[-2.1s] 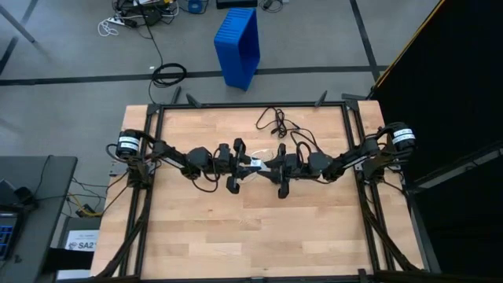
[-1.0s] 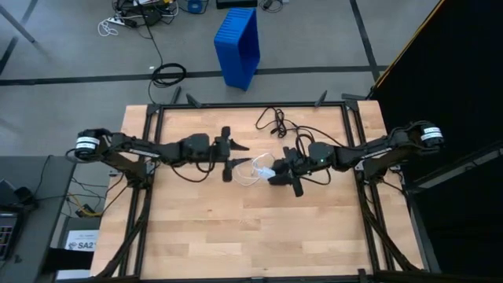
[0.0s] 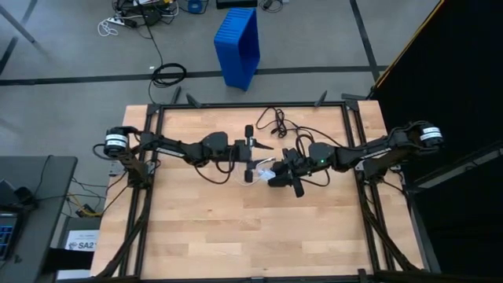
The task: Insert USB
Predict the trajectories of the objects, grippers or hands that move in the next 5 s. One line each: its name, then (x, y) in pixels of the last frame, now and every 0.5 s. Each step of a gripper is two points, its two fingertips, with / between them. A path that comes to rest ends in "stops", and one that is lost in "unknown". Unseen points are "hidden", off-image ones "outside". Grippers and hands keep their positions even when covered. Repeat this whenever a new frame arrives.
white USB cable: (252, 170) (254, 158) (246, 136) (240, 137) (256, 158) (258, 157) (261, 156) (262, 156) (260, 159) (258, 160) (256, 159)
robot's left gripper: (275, 148)/(275, 156) (272, 135)/(274, 141) (233, 110)/(233, 110) (225, 137)/(226, 137) (247, 168)/(247, 170) (262, 169)/(262, 181) (270, 163)/(267, 175) (271, 163)/(267, 174) (270, 166)/(266, 176) (267, 170)/(264, 177) (262, 162)/(261, 169)
robot's right gripper: (268, 181)/(268, 178) (268, 181)/(268, 178) (268, 180)/(268, 177) (267, 172)/(267, 170) (268, 172)/(268, 169) (269, 175)/(269, 172) (271, 179)/(270, 177) (271, 181)/(270, 179) (269, 182)/(269, 179) (269, 180)/(268, 177) (272, 176)/(270, 168)

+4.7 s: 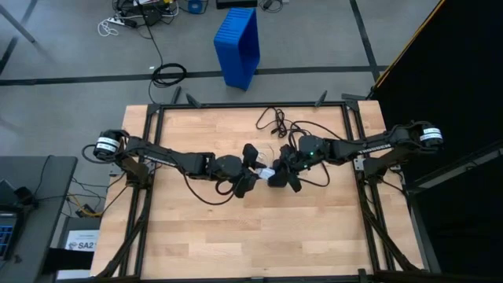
white USB charger: (266, 173) (263, 168) (250, 164) (251, 163) (254, 163) (257, 166) (261, 168) stops
robot's left gripper: (266, 166)/(263, 173) (259, 161)/(258, 167) (249, 158)/(250, 164) (251, 158)/(251, 164) (250, 155)/(251, 161) (251, 156)/(251, 162) (259, 163)/(258, 169) (262, 161)/(261, 166) stops
robot's right gripper: (268, 178)/(267, 173) (277, 173)/(274, 164) (282, 172)/(281, 162) (280, 175)/(279, 161) (279, 172)/(279, 156) (280, 175)/(281, 160) (279, 177)/(279, 164) (273, 179)/(273, 167) (273, 179)/(273, 169) (271, 178)/(271, 169) (269, 177)/(269, 168)

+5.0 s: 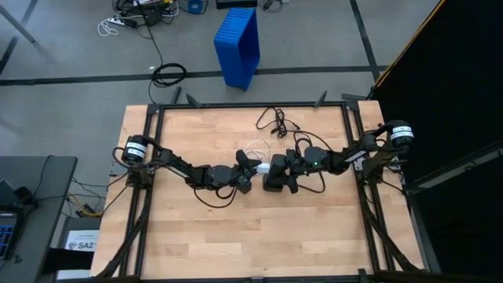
robot's left gripper: (263, 165)/(263, 169) (264, 163)/(264, 171) (248, 154)/(251, 164) (241, 150)/(244, 161) (241, 149)/(244, 160) (241, 149)/(244, 160) (221, 140)/(221, 141) (203, 128)/(203, 128) (198, 138)/(198, 138) stops
robot's right gripper: (269, 177)/(269, 168) (268, 176)/(268, 167) (276, 171)/(275, 161) (279, 173)/(278, 162) (273, 172)/(273, 162) (277, 168)/(277, 154) (302, 150)/(302, 143) (315, 137)/(315, 137) (315, 142)/(315, 142) (316, 140)/(316, 140) (316, 137)/(316, 136)

